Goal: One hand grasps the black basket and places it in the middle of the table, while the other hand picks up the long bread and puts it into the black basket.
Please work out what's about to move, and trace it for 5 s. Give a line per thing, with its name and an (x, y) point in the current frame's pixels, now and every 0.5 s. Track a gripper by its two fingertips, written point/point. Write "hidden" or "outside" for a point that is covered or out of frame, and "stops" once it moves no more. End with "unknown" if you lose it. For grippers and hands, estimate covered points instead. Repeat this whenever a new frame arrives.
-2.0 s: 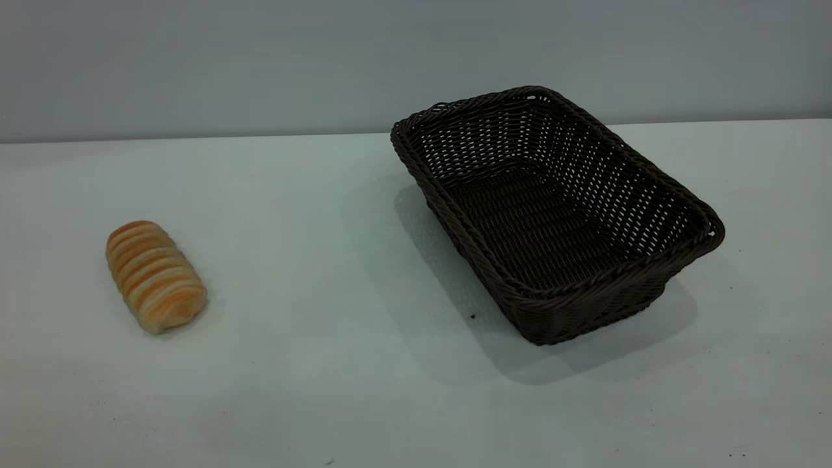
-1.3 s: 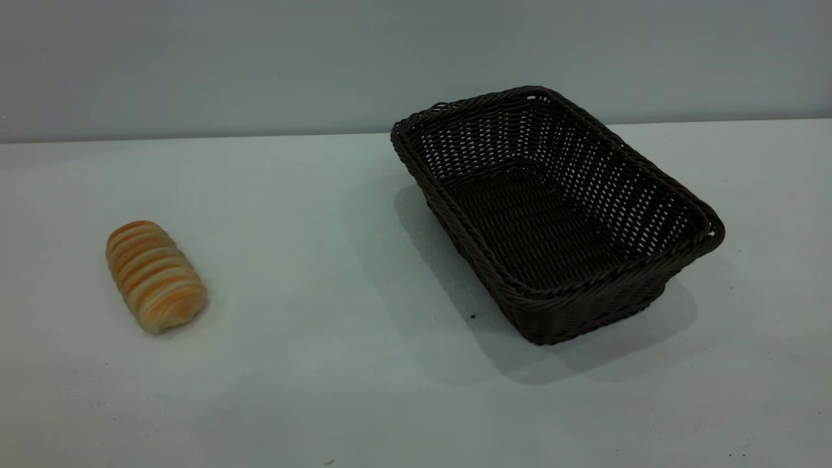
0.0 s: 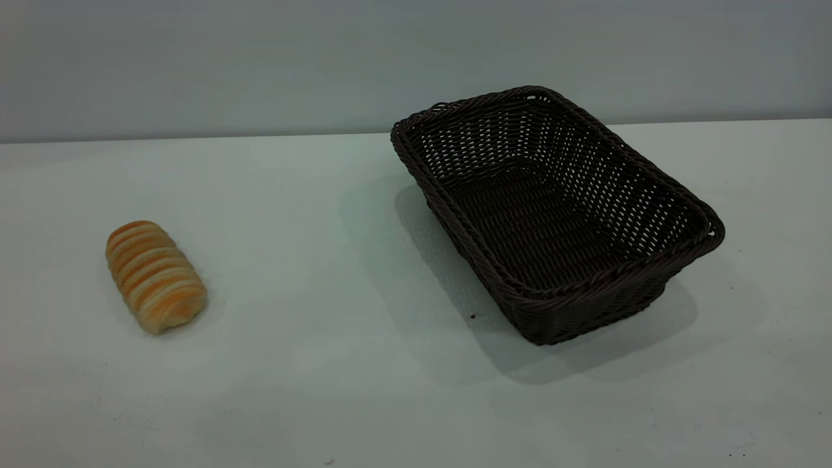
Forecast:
black wicker basket: (554, 214) (554, 214) (554, 214) (554, 214) (554, 214) (554, 214) (553, 214) (543, 205) (542, 204) (536, 200) (530, 197)
robot's right gripper: outside outside outside (741, 231)/(777, 220) (668, 300)/(721, 306) (644, 254)/(698, 280) (628, 255)/(678, 281) (609, 250)/(656, 278) (604, 247)/(647, 277) (608, 236)/(648, 270) (602, 228)/(638, 260)

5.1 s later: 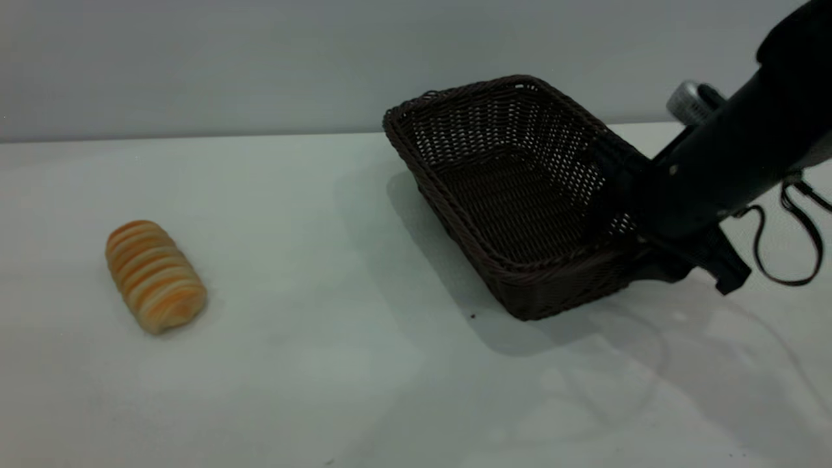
black wicker basket: (529, 196) (469, 204) (397, 192) (436, 245) (442, 240) (416, 254) (412, 259) stops
robot's left gripper: outside outside outside outside outside outside outside outside outside outside/(55, 189) (104, 227)/(157, 216)
robot's right gripper: (597, 235)/(632, 266) (604, 235)/(612, 241) (562, 196)/(570, 199) (601, 202)/(610, 203) (584, 204)/(592, 205) (563, 242)/(572, 244) (557, 221)/(604, 230) (667, 110)/(721, 112) (812, 7)/outside outside outside

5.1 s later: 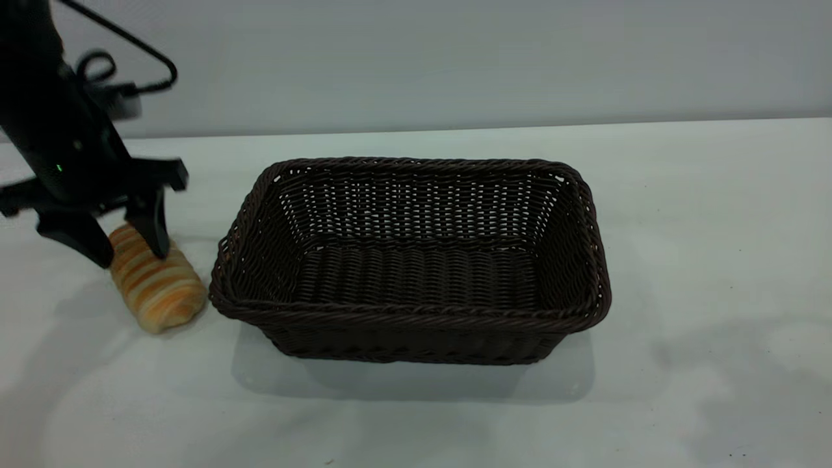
long ridged bread: (156, 276) (151, 272) (212, 135) (307, 168) (313, 261) stops
robot's left gripper: (115, 238)/(166, 227) (146, 257)/(153, 256) (176, 74)/(181, 74) (342, 139)/(352, 140) (327, 122)/(380, 129) outside outside outside outside outside outside

